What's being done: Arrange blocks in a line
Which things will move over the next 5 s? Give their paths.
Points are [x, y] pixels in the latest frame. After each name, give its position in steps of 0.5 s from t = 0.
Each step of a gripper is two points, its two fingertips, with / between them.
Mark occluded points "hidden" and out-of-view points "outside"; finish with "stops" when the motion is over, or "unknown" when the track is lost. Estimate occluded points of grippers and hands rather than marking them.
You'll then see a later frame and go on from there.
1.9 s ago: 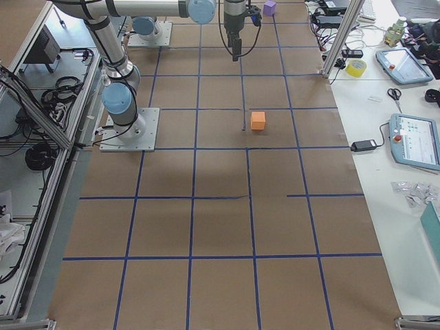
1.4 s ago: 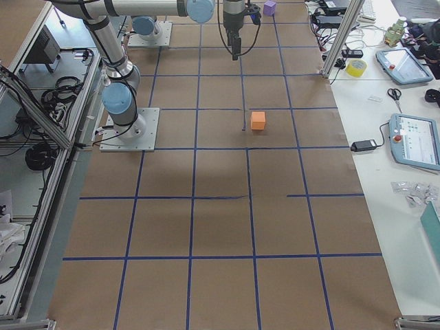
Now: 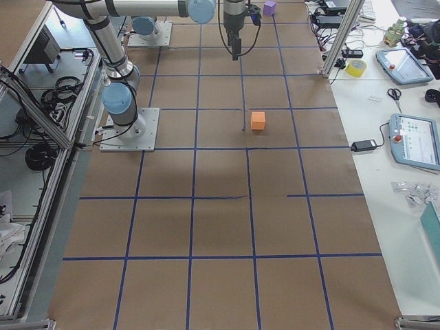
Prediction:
orange block: [258, 121] [258, 121] [258, 121] [258, 121] [258, 121] [258, 121] [258, 121] [258, 121] [258, 121] [259, 119] [264, 114]
robot's right gripper: [231, 47]/[235, 60] [231, 47]/[235, 61] [233, 49]/[235, 62] [241, 59]/[243, 73] [253, 75]/[255, 90] [263, 93]/[265, 108] [261, 106]/[262, 120] [258, 110]/[260, 125] [257, 113]/[258, 128] [257, 118]/[258, 128] [264, 110]/[265, 119]

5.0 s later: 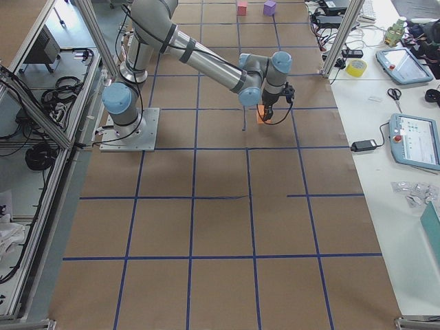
orange block: [264, 114] [266, 91] [267, 67] [265, 63] stops
robot's right gripper: [264, 109]/[265, 118] [268, 79]/[269, 88] [268, 65]/[269, 72] [265, 60]/[265, 68] [262, 60]/[262, 68] [262, 56]/[262, 67] [265, 46]/[264, 57] [265, 40]/[266, 53] [252, 47]/[253, 61] [243, 51]/[244, 65] [239, 51]/[240, 65]

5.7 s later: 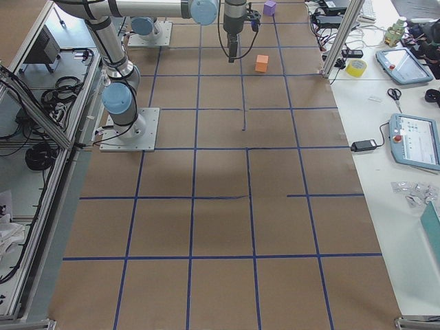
robot's left gripper: outside outside outside [256, 17]/[259, 24] [260, 50]/[262, 58] [260, 58]/[261, 67] [261, 56]/[261, 65] stops

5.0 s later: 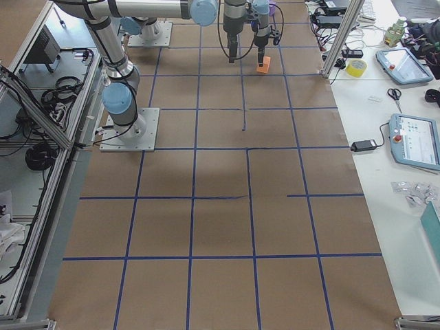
orange block: [263, 65] [265, 45] [267, 24] [268, 9] [263, 5] [259, 3] [256, 4] [255, 5] [253, 5] stops
robot's left gripper: [262, 55]/[261, 65] [263, 57]/[262, 64] [268, 30]/[268, 36] [265, 5]/[265, 10] outside/[260, 4] outside/[257, 3] [255, 1]/[255, 5] [253, 0]/[253, 5] [251, 3]/[251, 7] [250, 3]/[250, 9] outside

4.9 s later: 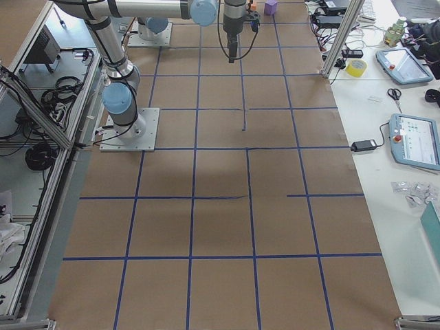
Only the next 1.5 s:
robot's left gripper: outside/[251, 2] outside outside outside

